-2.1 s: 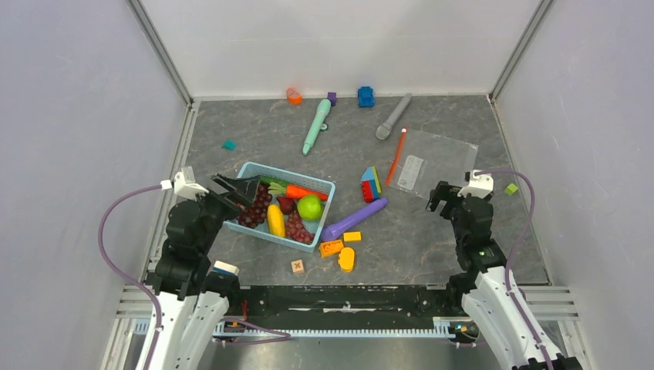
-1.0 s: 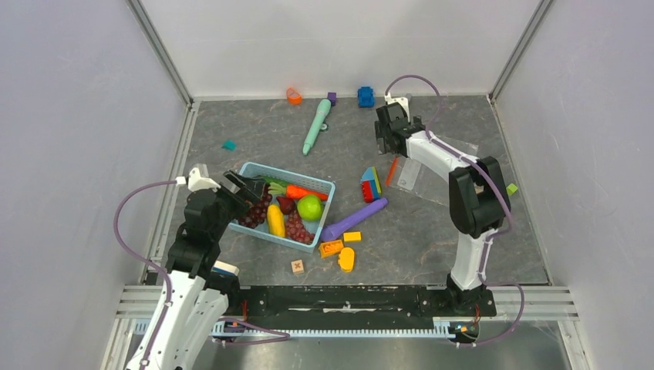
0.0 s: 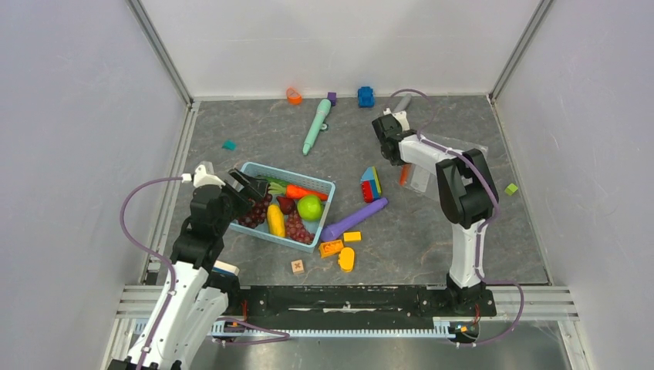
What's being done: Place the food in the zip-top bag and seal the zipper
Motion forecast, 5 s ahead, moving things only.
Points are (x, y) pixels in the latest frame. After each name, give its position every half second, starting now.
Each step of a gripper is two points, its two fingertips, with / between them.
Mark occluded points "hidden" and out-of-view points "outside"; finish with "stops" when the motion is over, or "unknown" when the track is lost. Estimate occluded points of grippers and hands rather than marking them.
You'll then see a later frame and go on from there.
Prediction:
clear zip-top bag: (442, 169) (428, 178) (399, 184) (396, 184) (396, 185) (398, 190) (404, 179) (414, 186) (418, 207) stops
robot's left gripper: (247, 196)/(265, 181) (273, 193)/(290, 182) (350, 197)/(373, 196) (369, 188)/(390, 187) (375, 190)/(383, 190) (387, 192)/(387, 192) (378, 189)/(378, 189) (377, 179)/(380, 179) (384, 193)/(407, 202) (326, 187)/(354, 192) (294, 200)/(321, 196)
robot's right gripper: (415, 158)/(415, 158) (418, 167)/(418, 167) (394, 186)/(394, 186) (391, 187)/(391, 187) (393, 188)/(393, 188) (386, 196)/(401, 190) (426, 175)/(426, 175) (436, 176)/(436, 176) (427, 194)/(427, 194) stops

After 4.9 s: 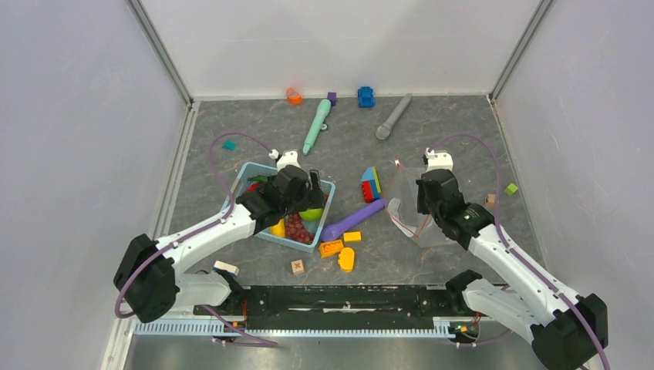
clear zip-top bag: (422, 208) (422, 208) (422, 208) (422, 208) (420, 206) (419, 204) (413, 202) (411, 201) (407, 201) stops
green apple: (310, 207) (310, 207) (310, 207) (313, 196) (345, 186) (396, 193) (385, 187) (385, 204) (398, 210) (411, 215) (413, 216)
robot's left gripper: (295, 199)/(322, 195) (294, 209)/(318, 204) (301, 211)/(321, 207) (294, 202)/(314, 197) (351, 191)/(367, 195) (389, 196)/(402, 203) (371, 191)/(389, 196) (362, 188)/(387, 195) (359, 184)/(383, 193) (287, 194)/(317, 190) (263, 202)/(285, 187)
robot's right gripper: (424, 195)/(424, 195) (424, 197)/(424, 197) (424, 197)/(424, 197) (423, 197)/(423, 197) (419, 194)/(419, 194) (417, 193)/(417, 193) (403, 194)/(403, 194) (397, 192)/(397, 192) (399, 188)/(399, 188) (406, 182)/(406, 182) (405, 186)/(405, 186)

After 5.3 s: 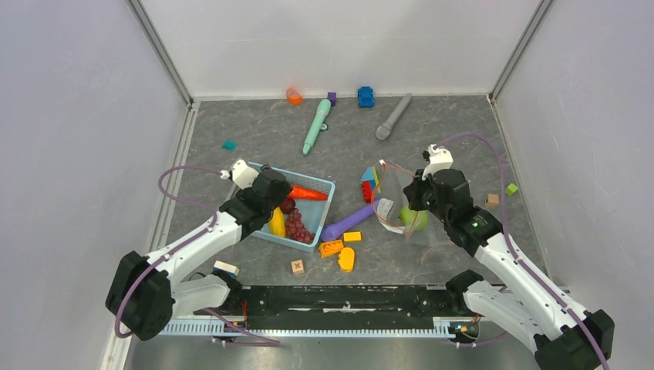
green apple: (414, 217) (414, 217) (414, 217) (414, 217) (413, 217) (403, 216) (394, 216) stops
orange toy carrot: (299, 192) (299, 192) (299, 193) (299, 183) (310, 173) (348, 184) (385, 196) (395, 206) (395, 216) (395, 225) (395, 226)
robot's left gripper: (269, 197)/(284, 181) (267, 197)/(279, 181) (272, 190)/(276, 184) (273, 174)/(273, 173) (283, 152)/(284, 152) (355, 161)/(356, 161) (384, 175)/(385, 176) (381, 179)/(403, 195) (355, 177)/(386, 193) (280, 178)/(309, 171) (260, 215)/(288, 205)

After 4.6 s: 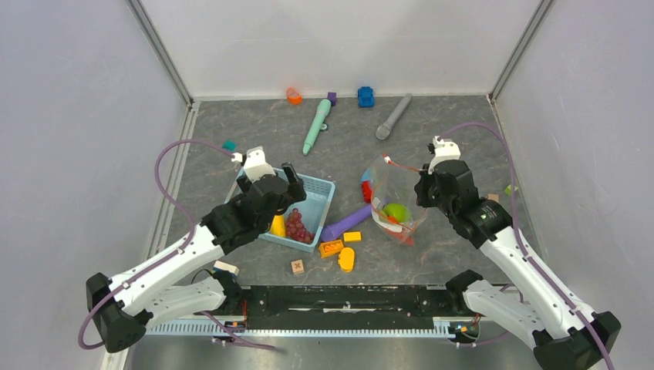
clear zip-top bag: (399, 200) (401, 200) (417, 199) (437, 204) (422, 207) (422, 208) (419, 208) (409, 206) (406, 205) stops
green apple: (395, 214) (396, 213) (415, 210) (441, 209) (441, 213) (441, 213) (436, 211) (425, 210) (420, 208) (416, 208) (416, 214)
orange toy carrot: (395, 225) (397, 225) (412, 223) (448, 223) (432, 227) (431, 227) (429, 227) (418, 225) (413, 224) (410, 225) (407, 229)
yellow oblong fruit: (276, 221) (276, 221) (276, 221) (276, 221) (276, 221) (276, 219) (279, 206) (332, 200) (360, 204) (382, 207) (388, 209)
robot's left gripper: (272, 188)/(301, 180) (258, 219)/(286, 209) (260, 219)/(285, 207) (262, 218)/(284, 208) (266, 220)/(282, 213) (268, 218)/(282, 212) (268, 198)/(280, 191) (333, 192)/(341, 195) (385, 198)/(394, 205) (379, 197)/(392, 199) (373, 187)/(387, 183)
robot's right gripper: (417, 186)/(417, 186) (417, 188)/(417, 188) (446, 179)/(446, 179) (438, 187)/(438, 187) (427, 185)/(427, 185) (427, 185)/(427, 185) (420, 186)/(420, 186) (408, 186)/(408, 186) (402, 187)/(402, 187) (399, 187)/(399, 187) (392, 192)/(392, 192)

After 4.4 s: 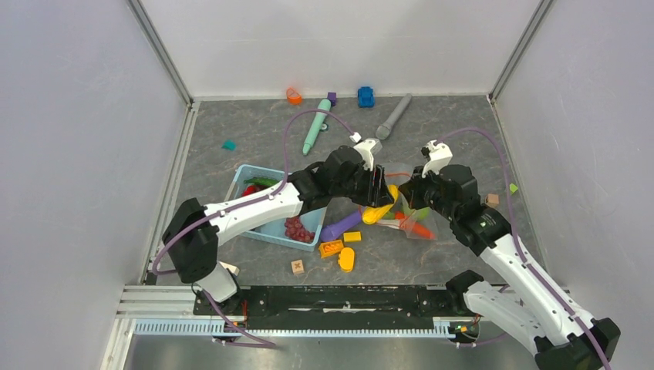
green apple: (416, 207) (416, 213) (416, 219) (418, 223) (425, 220) (427, 220) (427, 220) (427, 220) (427, 220) (426, 219) (422, 217)
orange toy carrot: (411, 225) (407, 229) (404, 233) (403, 235) (410, 232) stops
yellow oblong fruit: (381, 206) (387, 209) (394, 211) (401, 210) (410, 207) (412, 206) (411, 204) (411, 203) (411, 203) (409, 203) (405, 202)
dark red round fruit: hidden hidden hidden hidden hidden hidden hidden hidden hidden (322, 177) (355, 186)
robot's left gripper: (380, 197)/(393, 201) (374, 189)/(387, 186) (372, 191)/(397, 181) (369, 190)/(394, 190) (290, 197)/(318, 192) (267, 204)/(292, 192) (273, 207)/(294, 198) (280, 206)/(291, 201) (282, 200)/(292, 195) (291, 181)/(301, 177) (357, 201)/(366, 205)
robot's right gripper: (400, 186)/(400, 186) (393, 191)/(393, 191) (390, 192)/(390, 192) (402, 190)/(402, 190) (414, 187)/(414, 187) (415, 187)/(415, 187) (415, 187)/(415, 187) (414, 187)/(414, 187) stops

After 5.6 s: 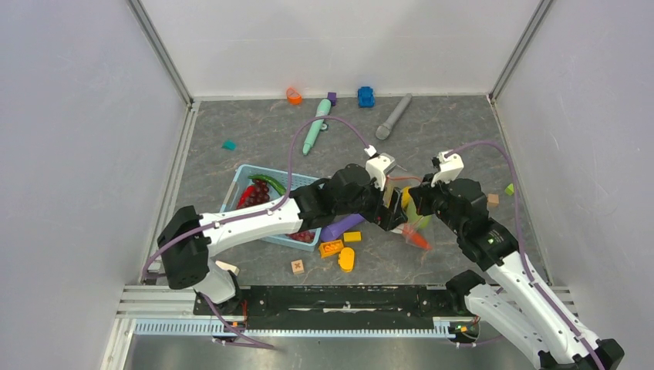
red grape bunch: (297, 228) (297, 228) (297, 228) (297, 228) (297, 228) (297, 228) (301, 230) (299, 233) (298, 230) (302, 208) (335, 197)
robot's left gripper: (384, 204)/(406, 219) (369, 196)/(394, 211) (301, 200)/(331, 202) (277, 221)/(307, 222) (275, 225)/(304, 227) (281, 228)/(310, 231) (285, 229)/(312, 233) (292, 233)/(304, 234) (293, 225)/(302, 225) (296, 193)/(305, 193) (372, 192)/(378, 194)

